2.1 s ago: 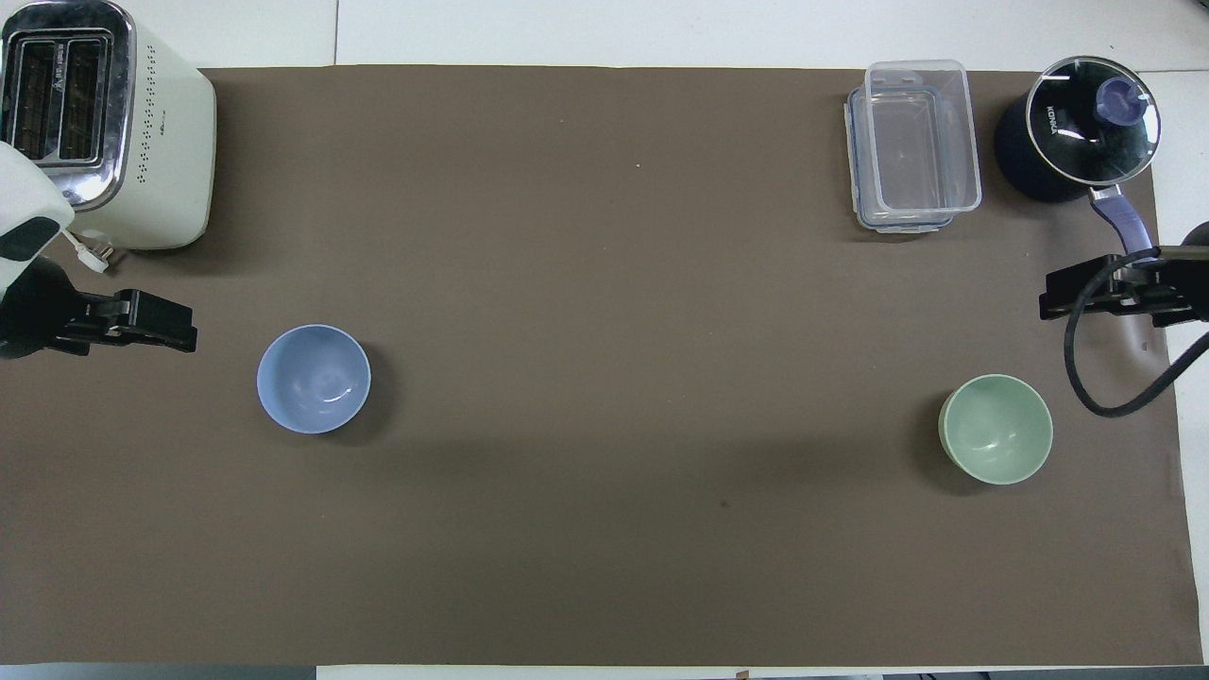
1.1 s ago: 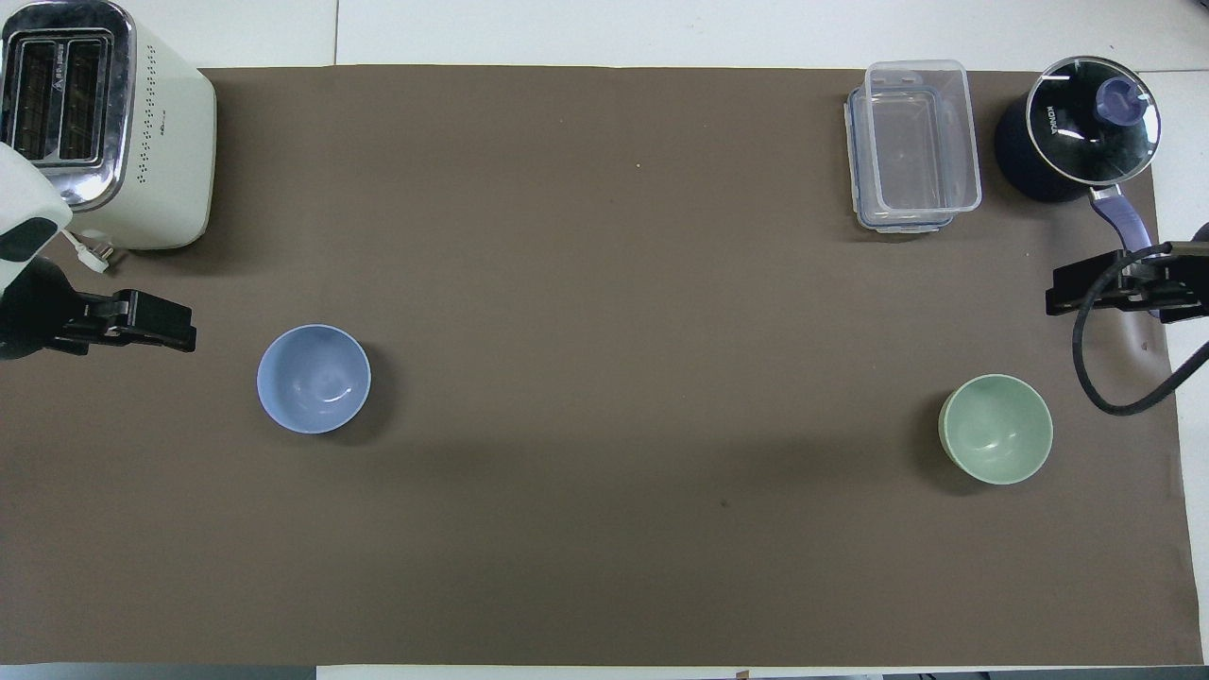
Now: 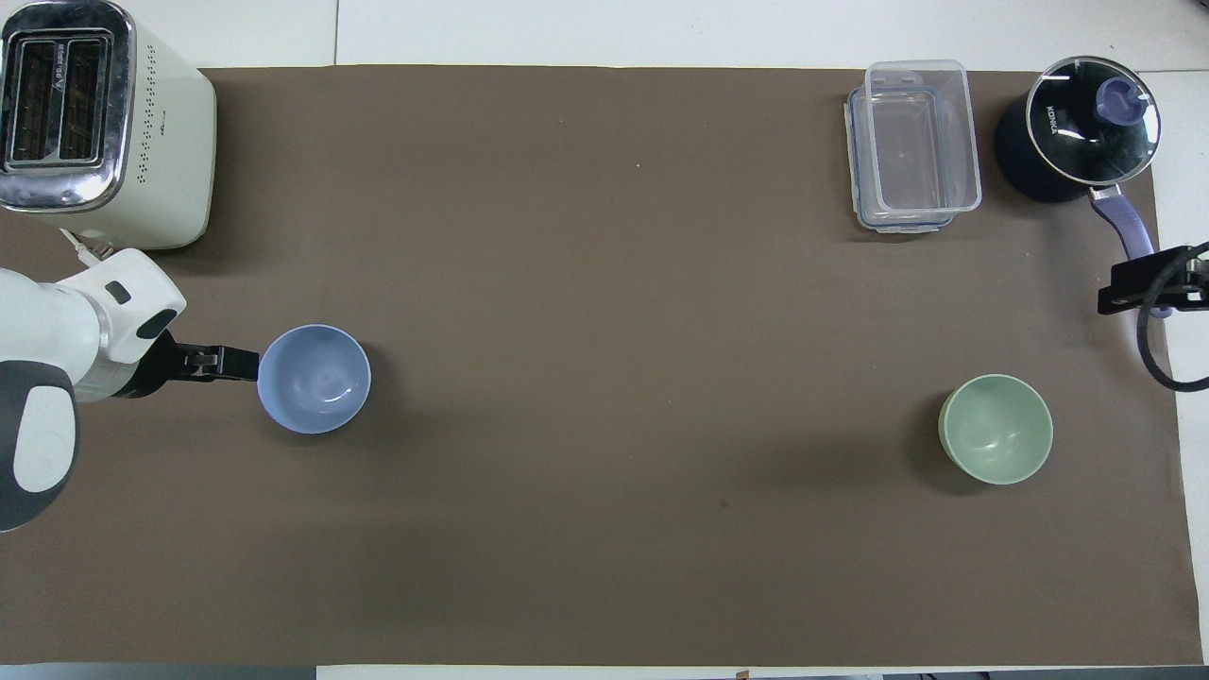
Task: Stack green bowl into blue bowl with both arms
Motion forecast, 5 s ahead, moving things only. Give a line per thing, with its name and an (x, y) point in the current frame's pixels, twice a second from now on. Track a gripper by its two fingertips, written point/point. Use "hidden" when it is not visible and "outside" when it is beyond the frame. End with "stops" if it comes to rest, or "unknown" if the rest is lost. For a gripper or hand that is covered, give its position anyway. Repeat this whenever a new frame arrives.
blue bowl: (314, 378) (314, 378) (314, 378) (314, 378) (323, 387) (344, 357) (568, 399) (614, 423) stops
green bowl: (995, 429) (995, 429) (995, 429) (995, 429) (995, 429) (995, 429) (995, 429) (995, 429) (987, 422) (976, 394) (824, 357)
robot's left gripper: (247, 367)/(169, 368) (286, 372)/(216, 372) (294, 378)/(233, 378) (294, 384)/(246, 383) (273, 383)/(270, 383) (296, 351)/(293, 351) (520, 401)/(517, 401) (563, 421)/(560, 421) (572, 414)/(543, 415) (486, 345)/(410, 354) (223, 318)/(138, 323)
robot's right gripper: outside/(1108, 301) (1207, 297)/(1101, 283) (1194, 292)/(1088, 280) (1177, 306)/(1076, 292) (1113, 383)/(1030, 379) (1100, 412)/(1028, 413) (1083, 420)/(1015, 425) (1060, 414)/(1008, 419) (1034, 415)/(1030, 415) (1024, 387)/(1020, 388) (871, 356)/(868, 356)

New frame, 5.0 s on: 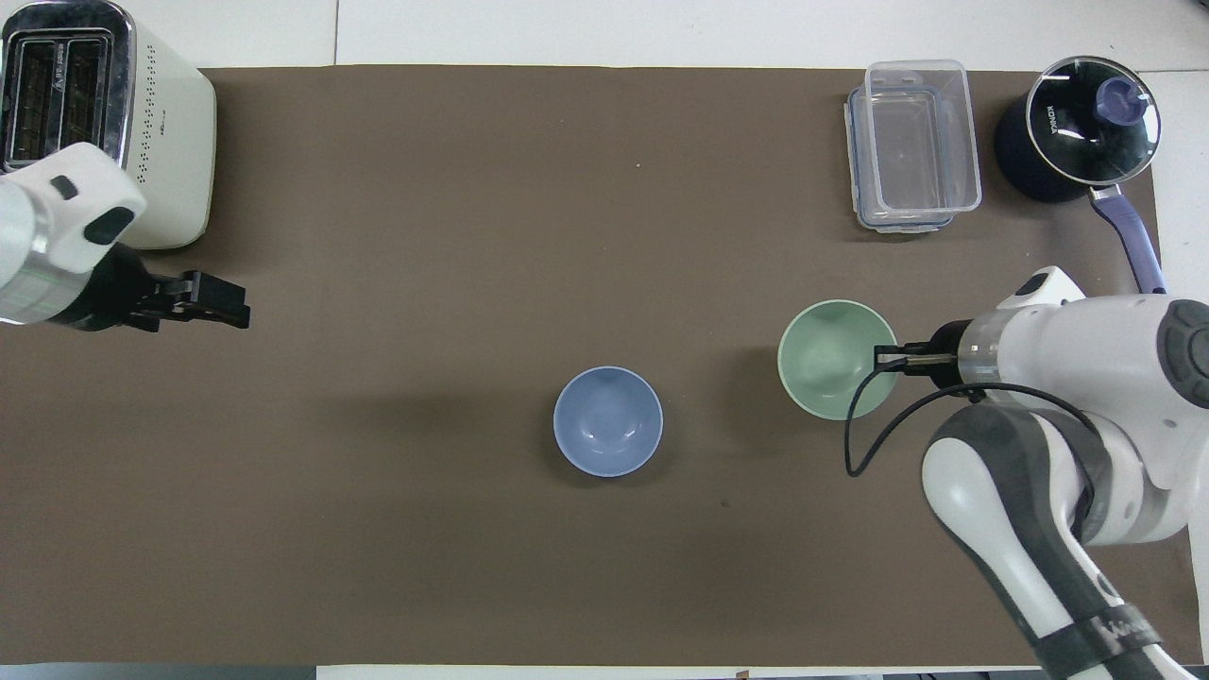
green bowl: (839, 359) (702, 340) (641, 349) (622, 386) (616, 404) (617, 408) (610, 415) stops
robot's left gripper: (241, 314)/(157, 319) (147, 347)/(46, 349) (174, 331)/(76, 329) (177, 333)/(74, 328) (169, 333)/(67, 328) (159, 332)/(56, 329) (147, 332)/(44, 331) stops
robot's right gripper: (886, 360)/(882, 360) (742, 351)/(738, 350) (680, 368)/(677, 368) (672, 398)/(668, 397) (670, 409)/(667, 408) (672, 409)/(668, 409) (668, 412)/(665, 412) (657, 416)/(654, 416) (657, 416)/(654, 416) (658, 417)/(655, 417) (668, 415)/(646, 417)

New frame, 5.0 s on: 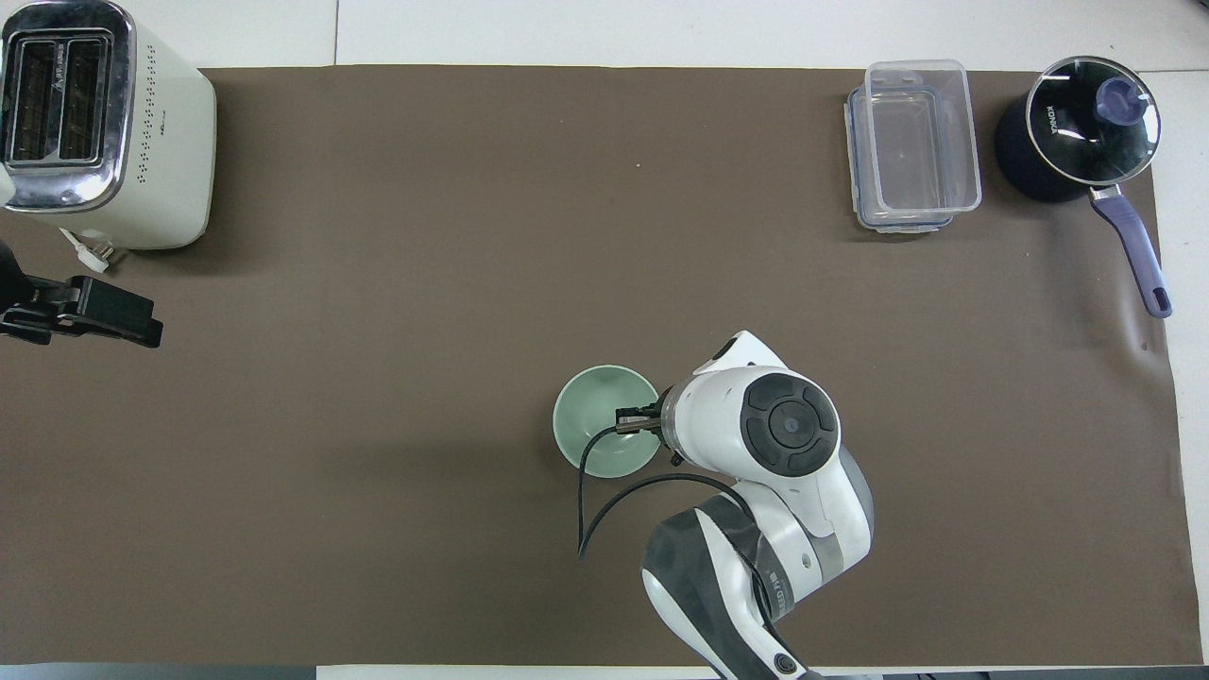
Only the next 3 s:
robot's right gripper: (669, 415)/(645, 417) (747, 380)/(675, 376) (899, 349)/(821, 337) (1039, 326)/(953, 303) (1102, 312)/(1010, 290) (1128, 308)/(1026, 293) (1129, 310)/(1027, 296)

